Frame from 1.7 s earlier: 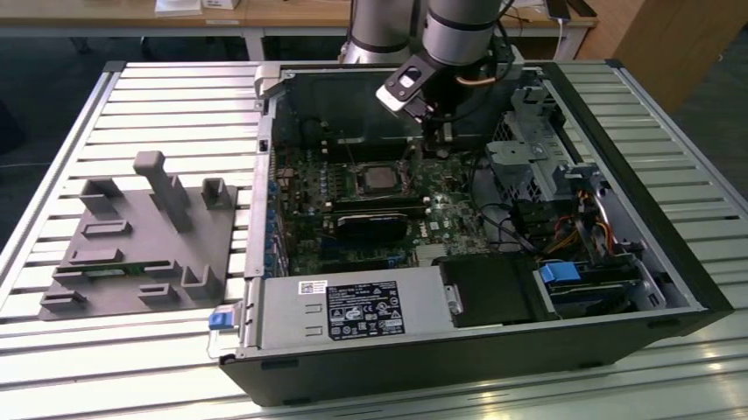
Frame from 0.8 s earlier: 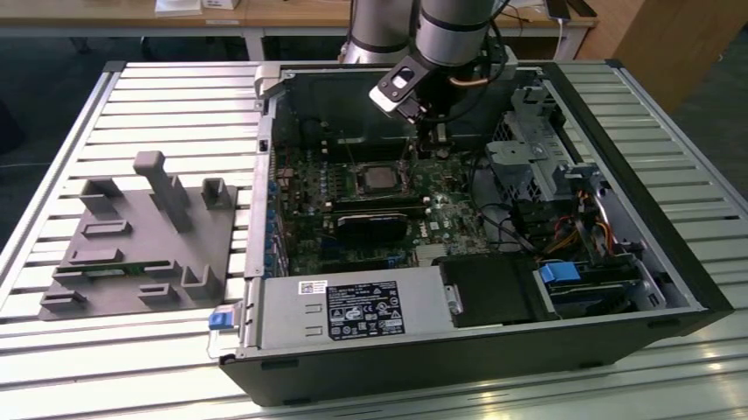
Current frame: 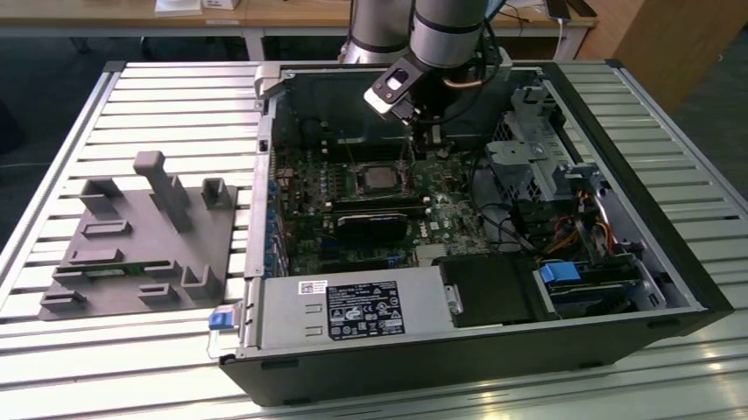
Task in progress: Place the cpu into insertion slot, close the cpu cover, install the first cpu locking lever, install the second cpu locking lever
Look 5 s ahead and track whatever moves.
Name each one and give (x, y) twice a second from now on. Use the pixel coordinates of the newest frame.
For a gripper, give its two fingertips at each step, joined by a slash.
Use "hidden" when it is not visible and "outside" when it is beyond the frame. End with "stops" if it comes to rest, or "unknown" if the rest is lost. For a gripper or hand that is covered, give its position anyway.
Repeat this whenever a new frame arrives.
metal cpu cover: (406, 160) (404, 160) (394, 164) (381, 176) stops
gripper: (417, 165)/(417, 165) (415, 166)/(415, 166) (413, 167)/(413, 167) (410, 168)/(410, 167) (407, 169)/(407, 168) (403, 170)/(403, 169) (401, 171)/(401, 171) (397, 174)/(397, 173) (392, 176)/(392, 176) (386, 178)/(386, 178) (382, 179)/(381, 179)

